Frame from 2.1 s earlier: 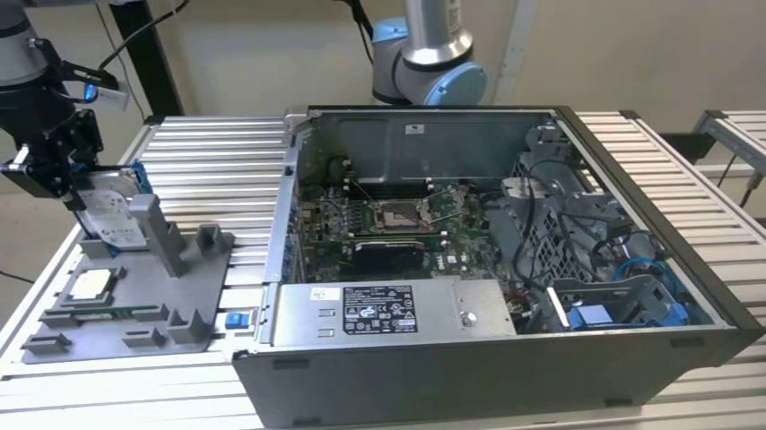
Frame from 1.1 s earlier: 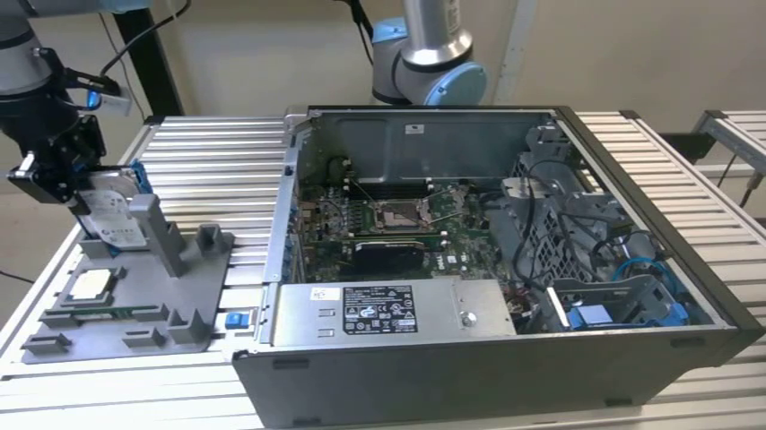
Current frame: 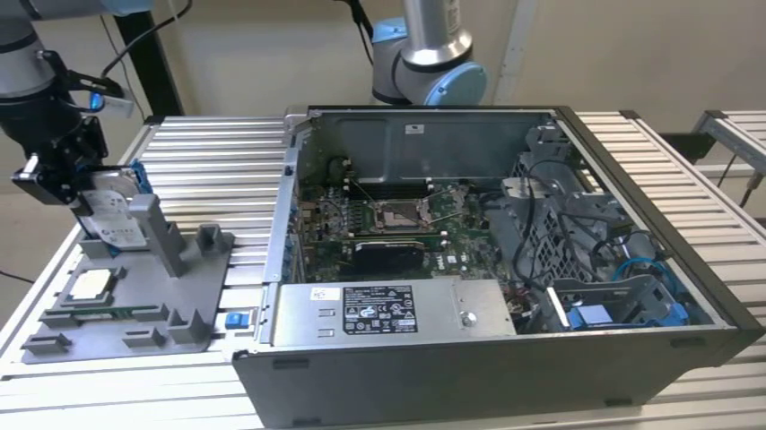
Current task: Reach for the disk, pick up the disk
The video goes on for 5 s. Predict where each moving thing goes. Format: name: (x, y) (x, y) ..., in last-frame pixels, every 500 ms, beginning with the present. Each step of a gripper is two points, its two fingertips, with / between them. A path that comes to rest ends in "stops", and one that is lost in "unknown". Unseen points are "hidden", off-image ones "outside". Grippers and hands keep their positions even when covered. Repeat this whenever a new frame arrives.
gripper: (105, 178)/(75, 220) (107, 178)/(77, 220) (107, 179)/(77, 220) (97, 205)/(97, 205) stops

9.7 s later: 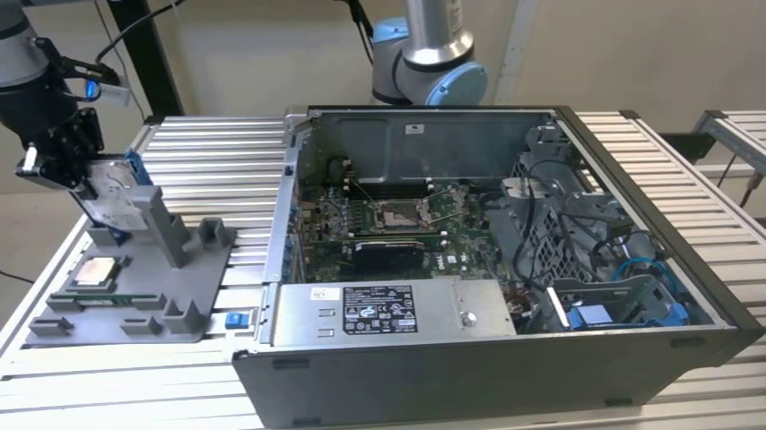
hard disk in blue caddy: (116, 196) (115, 193) (113, 189) (111, 185) (108, 182) (106, 177) (104, 173) (102, 168) (99, 164) (97, 159) (95, 155)
gripper: (95, 192)/(95, 192) (93, 189)/(93, 189) (91, 186)/(91, 186) (89, 182)/(89, 182) (86, 178)/(86, 178) (83, 174)/(83, 174) (81, 170)/(81, 170) (78, 165)/(78, 165) (75, 161)/(75, 161) (72, 157)/(72, 157) (70, 153)/(70, 153)

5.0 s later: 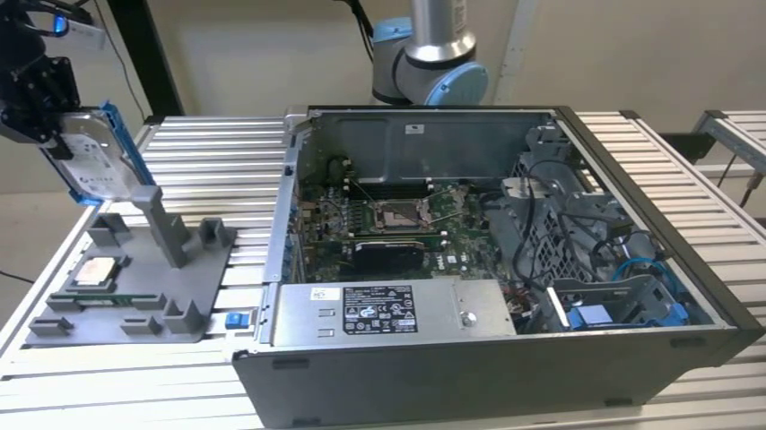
hard disk in blue caddy: (95, 155) (92, 152) (90, 148) (89, 144) (87, 140) (85, 137) (82, 134) (79, 129) (77, 125) (74, 119) (71, 115)
gripper: (70, 153)/(70, 153) (68, 150)/(68, 150) (65, 146)/(65, 146) (63, 142)/(63, 142) (61, 139)/(61, 139) (59, 135)/(59, 135) (56, 130)/(56, 130) (53, 126)/(53, 126) (50, 121)/(50, 121) (47, 116)/(47, 116) (44, 112)/(44, 112)

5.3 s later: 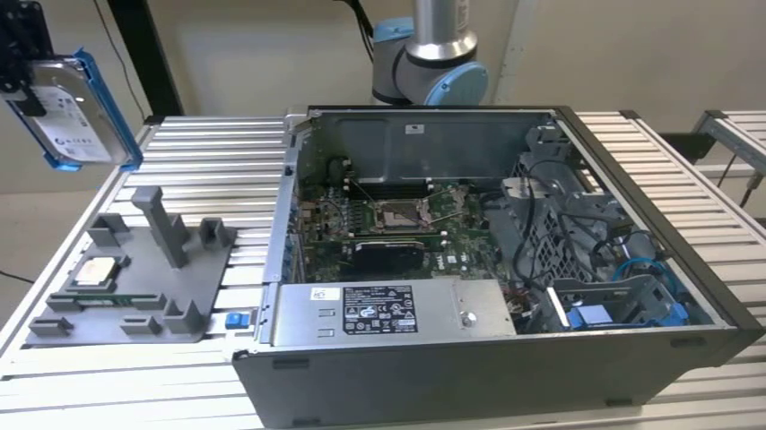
hard disk in blue caddy: (69, 112) (68, 108) (66, 104) (64, 101) (61, 96) (59, 92) (56, 87) (53, 80) (49, 73) (46, 67) (43, 62)
gripper: (42, 109)/(42, 109) (39, 105)/(39, 105) (37, 102)/(37, 102) (35, 98)/(35, 98) (32, 94)/(32, 94) (29, 90)/(29, 90) (26, 84)/(26, 84) (22, 79)/(22, 79) (18, 72)/(18, 72) (14, 66)/(14, 66) (10, 60)/(10, 60)

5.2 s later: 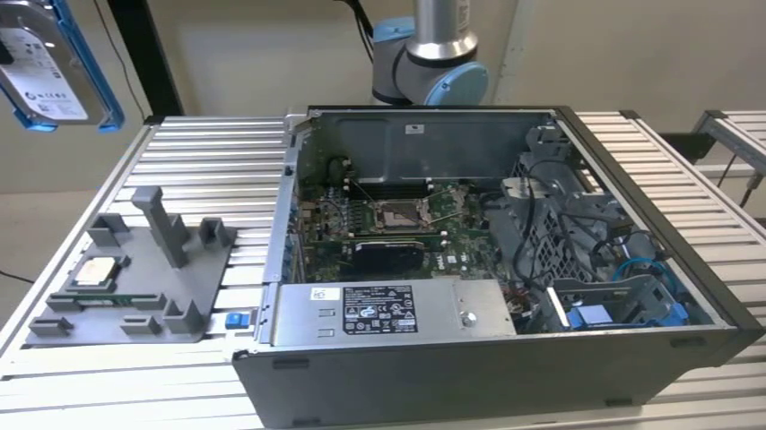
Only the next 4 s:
hard disk in blue caddy: (42, 60) (38, 53) (35, 47) (32, 43) (32, 43) (32, 43) (34, 43) (38, 42) (43, 42)
gripper: (8, 57)/(8, 57) (3, 49)/(3, 49) outside outside outside outside outside (1, 36)/(1, 36) (6, 36)/(6, 36)

